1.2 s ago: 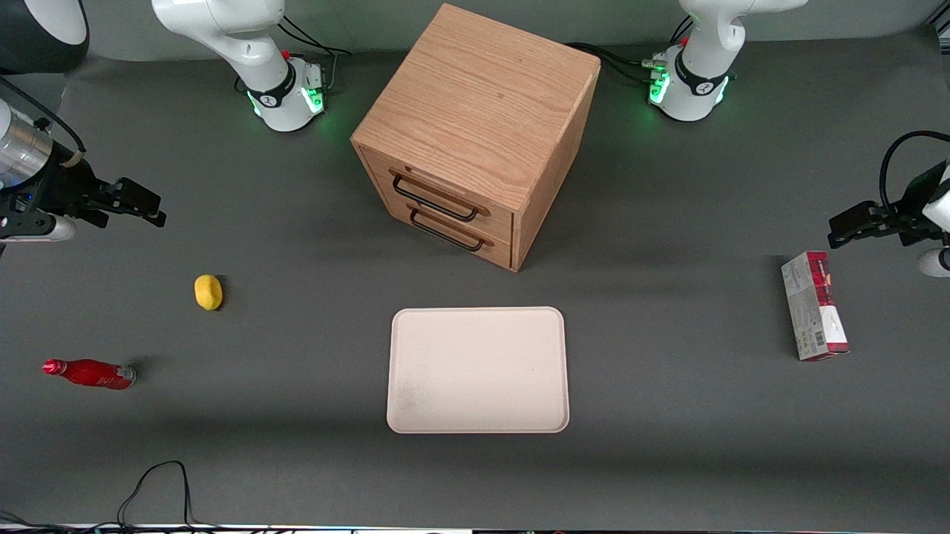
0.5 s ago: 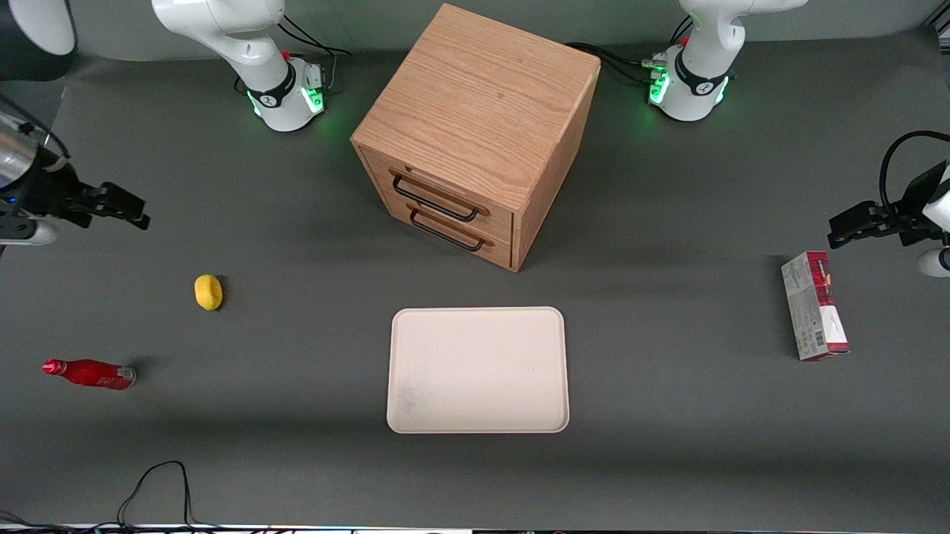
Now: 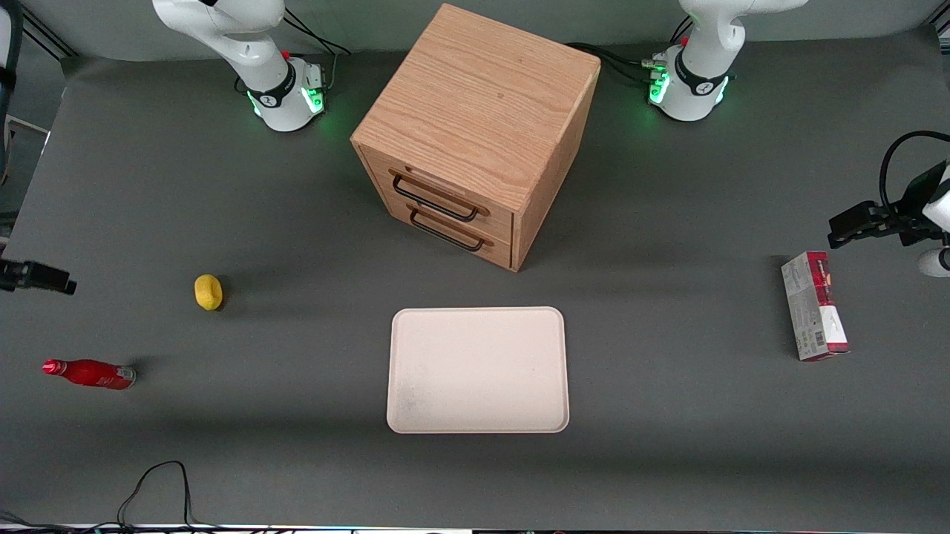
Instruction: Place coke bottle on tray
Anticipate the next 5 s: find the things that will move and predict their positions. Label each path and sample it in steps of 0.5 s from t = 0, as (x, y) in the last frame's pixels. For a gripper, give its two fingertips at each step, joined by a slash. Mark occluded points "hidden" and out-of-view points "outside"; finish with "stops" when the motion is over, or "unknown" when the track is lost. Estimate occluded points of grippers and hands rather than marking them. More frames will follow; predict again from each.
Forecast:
red coke bottle: (92, 374) (92, 374) (92, 374) (92, 374) (92, 374) (93, 376) (90, 365) (153, 362) (232, 363) (311, 363) (383, 401)
gripper: (19, 286)/(74, 289) (1, 328)/(52, 325) (12, 355)/(61, 350) (30, 365)/(75, 360) (44, 371)/(85, 366) (63, 372)/(79, 370) (53, 369)/(70, 369) (101, 309)/(119, 314) (219, 300)/(238, 305) (305, 356)/(324, 358) (368, 392)/(385, 393)

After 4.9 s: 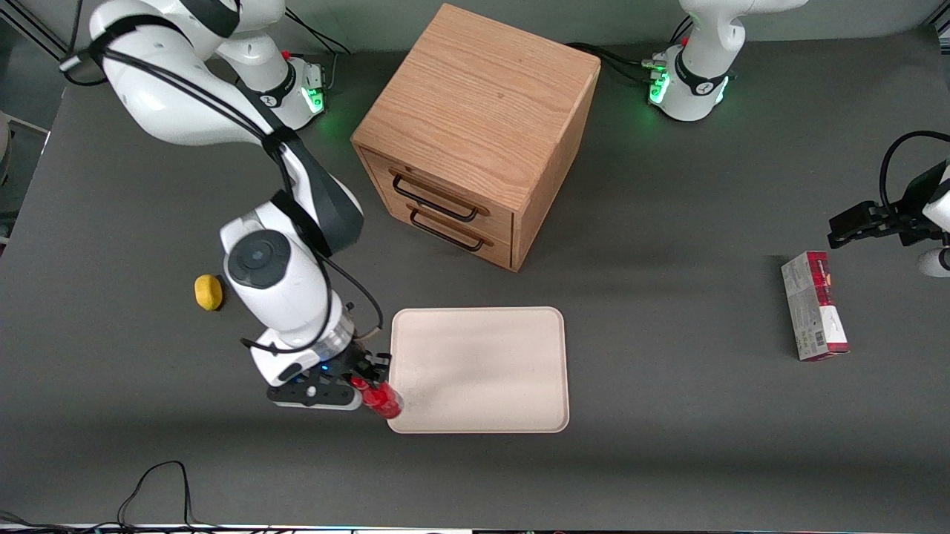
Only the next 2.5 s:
red coke bottle: (378, 398) (394, 409) (401, 403) stops
gripper: (358, 384)/(375, 385) (374, 399)/(390, 399) (383, 394)/(399, 394) (361, 397)/(406, 397) (316, 391)/(365, 393) (194, 322)/(247, 325)

